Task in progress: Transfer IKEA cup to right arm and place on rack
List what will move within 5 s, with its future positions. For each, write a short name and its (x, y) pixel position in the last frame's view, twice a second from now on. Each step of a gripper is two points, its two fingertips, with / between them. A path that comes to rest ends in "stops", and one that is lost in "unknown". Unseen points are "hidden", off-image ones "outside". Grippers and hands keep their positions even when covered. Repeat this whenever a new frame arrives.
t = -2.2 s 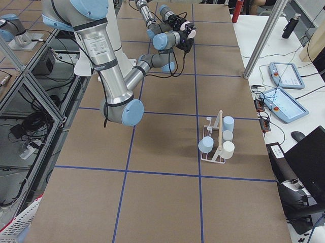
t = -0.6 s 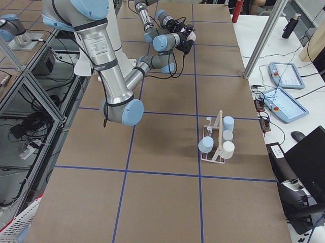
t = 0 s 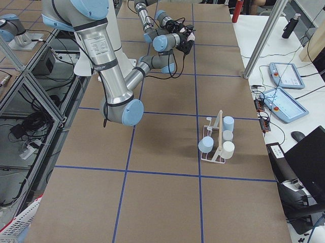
pale pink cup: (189, 35) (189, 35) (190, 35) (194, 37) (199, 40) (207, 50) (216, 61) (217, 74) (215, 89) (213, 105) (212, 112)
robot's left gripper: (184, 40)/(184, 39) (184, 40)/(184, 39) (183, 42)/(185, 38) (181, 43)/(187, 32) (183, 43)/(189, 30) (188, 45)/(191, 34) (195, 39)/(198, 33) (197, 25)/(201, 25) (188, 21)/(190, 24) (184, 17)/(185, 21) (184, 16)/(184, 21)
robot's right gripper: (195, 30)/(189, 43) (195, 30)/(189, 43) (195, 32)/(191, 41) (196, 33)/(192, 42) (204, 36)/(200, 46) (214, 46)/(212, 56) (222, 57)/(220, 68) (226, 70)/(224, 81) (224, 85)/(223, 95) (220, 98)/(219, 107) (219, 105)/(218, 114)

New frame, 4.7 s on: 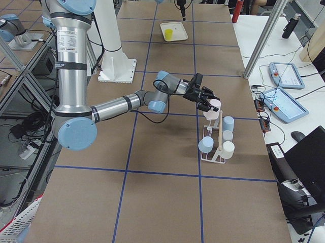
pale pink cup: (212, 109) (212, 114) (212, 118) (212, 119) (212, 121) (211, 122) (210, 124) (209, 126) (209, 127) (209, 129) (208, 131)
robot's right gripper: (219, 102)/(218, 110) (219, 107)/(218, 116) (219, 111)/(218, 119) (220, 111)/(218, 120) (219, 115)/(217, 123) (219, 115)/(217, 124) (218, 117)/(216, 126) (217, 119)/(215, 127) (216, 121)/(214, 129) (216, 122)/(214, 131) (216, 123)/(213, 132)

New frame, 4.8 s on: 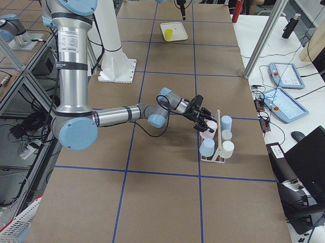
robot's left gripper: (184, 16)/(185, 20) (184, 16)/(185, 20) (184, 16)/(185, 20) (182, 16)/(183, 21) (179, 17)/(179, 21) (175, 20)/(176, 25) (171, 24)/(172, 29) (168, 25)/(169, 30) (167, 27)/(168, 31) (168, 28)/(169, 33) (168, 31)/(168, 32)
robot's right gripper: (216, 123)/(214, 132) (215, 121)/(212, 132) (216, 118)/(213, 130) (217, 98)/(215, 112) (210, 70)/(208, 86) (200, 52)/(198, 67) (195, 48)/(192, 63) (194, 50)/(191, 64) stops

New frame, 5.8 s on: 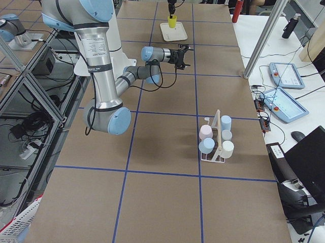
yellow cup: (172, 22) (185, 23) (188, 27) (190, 31) (187, 31) (182, 31) (180, 32) (178, 34) (176, 35) stops
robot's left gripper: (172, 19)/(172, 19) (184, 22)/(184, 22) (189, 34)/(190, 34) (189, 34)/(189, 34) (183, 33)/(183, 33) (178, 35)/(178, 34) (177, 35)/(177, 34) (177, 35)/(177, 34) (173, 38)/(173, 37) stops
robot's right gripper: (193, 51)/(190, 65) (189, 51)/(186, 64) (189, 50)/(186, 64) (188, 46)/(185, 59) (185, 37)/(182, 50) (180, 28)/(177, 41) stops

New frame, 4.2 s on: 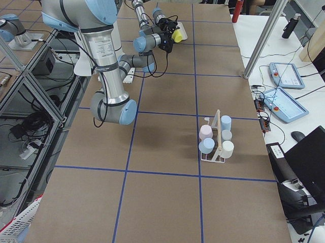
yellow cup: (176, 35) (176, 35) (175, 35) (177, 37) (181, 41) (186, 46) (196, 56) (207, 66) (211, 78) (213, 90) (213, 99)
robot's left gripper: (173, 38)/(173, 38) (172, 38)/(172, 37) (172, 38)/(172, 37) (171, 38)/(173, 35) (170, 40)/(174, 30) (171, 41)/(174, 30) (176, 43)/(177, 33) (186, 38)/(187, 32) (193, 34)/(194, 31) (196, 23)/(198, 21) (194, 15)/(196, 16)
robot's right gripper: (179, 28)/(176, 41) (179, 28)/(176, 41) (179, 29)/(176, 41) (180, 31)/(178, 40) (184, 32)/(181, 41) (190, 41)/(189, 51) (200, 56)/(198, 66) (212, 62)/(210, 73) (218, 71)/(216, 80) (219, 87)/(217, 94) (219, 98)/(217, 104)

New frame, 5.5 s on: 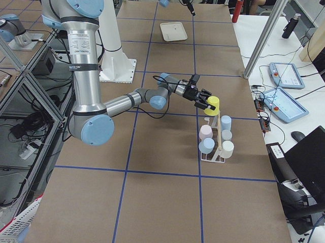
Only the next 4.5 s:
yellow cup: (212, 106) (210, 108) (209, 111) (207, 113) (207, 114) (206, 116) (206, 117) (205, 119) (205, 121) (205, 122)
robot's right gripper: (218, 102)/(215, 109) (216, 105)/(214, 112) (214, 107)/(212, 114) (213, 110)/(211, 116) (212, 111)/(211, 117) (212, 112)/(210, 119) (211, 114)/(210, 120) (211, 113)/(209, 120) (210, 109)/(208, 118) (211, 103)/(210, 112)

